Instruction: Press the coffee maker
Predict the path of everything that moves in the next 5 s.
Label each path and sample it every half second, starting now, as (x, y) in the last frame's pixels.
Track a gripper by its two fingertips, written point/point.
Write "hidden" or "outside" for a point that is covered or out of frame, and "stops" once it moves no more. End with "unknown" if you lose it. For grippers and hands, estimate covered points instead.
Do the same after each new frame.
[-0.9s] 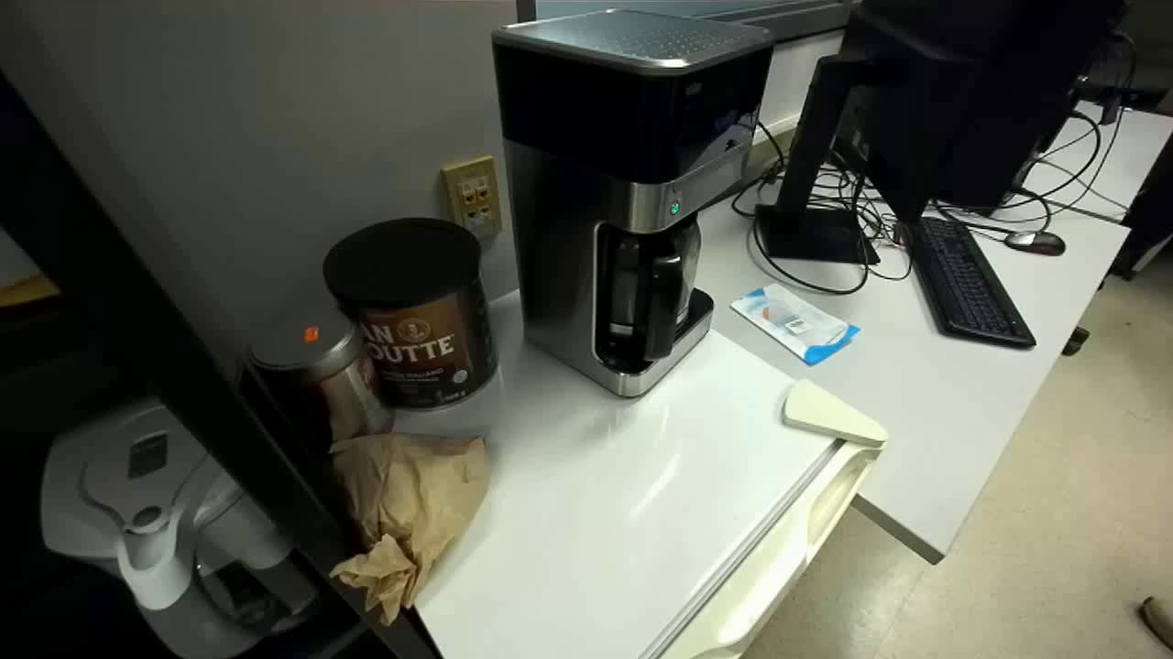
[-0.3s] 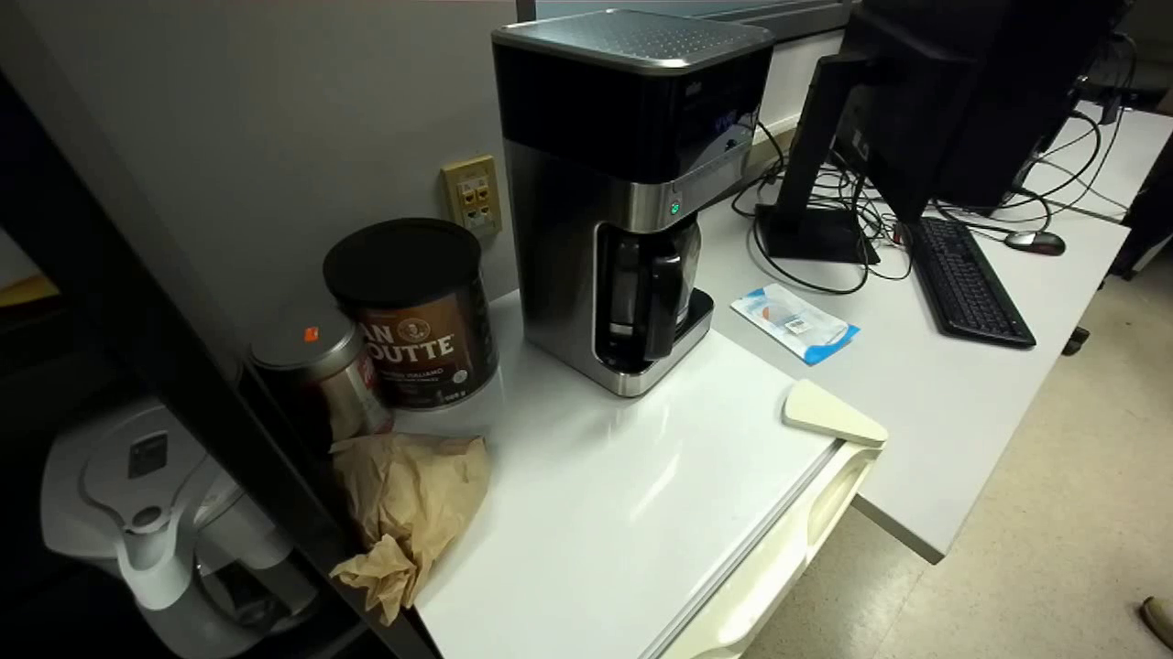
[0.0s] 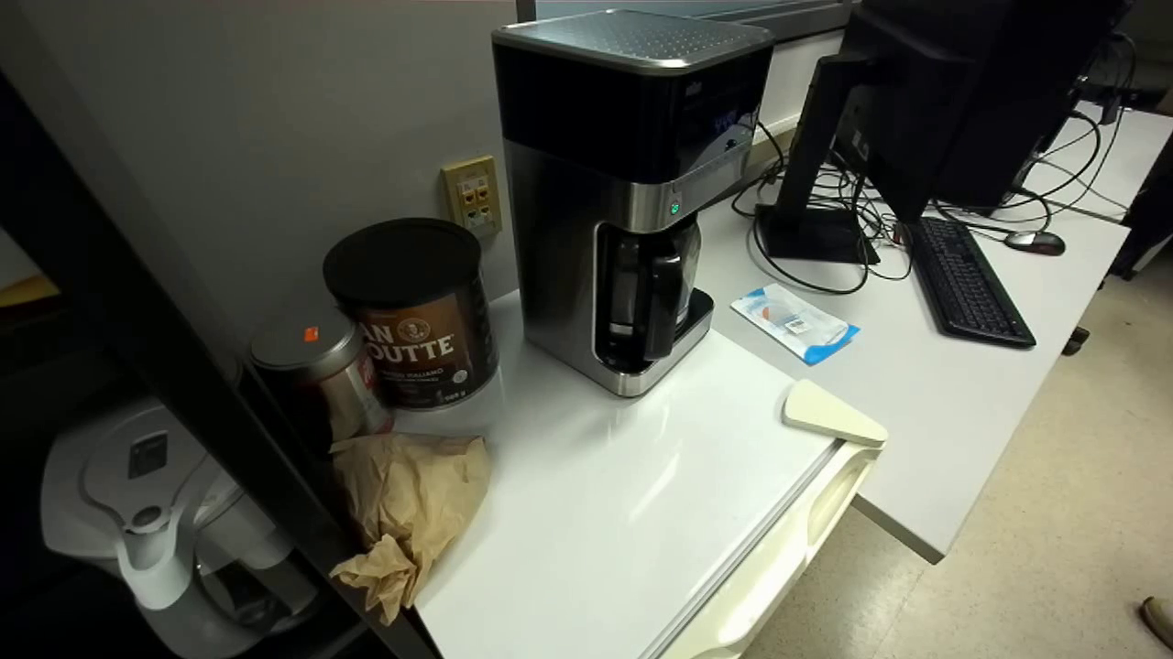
black robot gripper: outside outside (1072, 93)/(1080, 99) (978, 110)/(986, 117) (884, 131)/(893, 137) (810, 141)/(819, 148) (769, 142)/(778, 149) (750, 147)/(757, 153) (750, 153)/(757, 158) (777, 159)/(784, 164) (812, 163)/(819, 168)

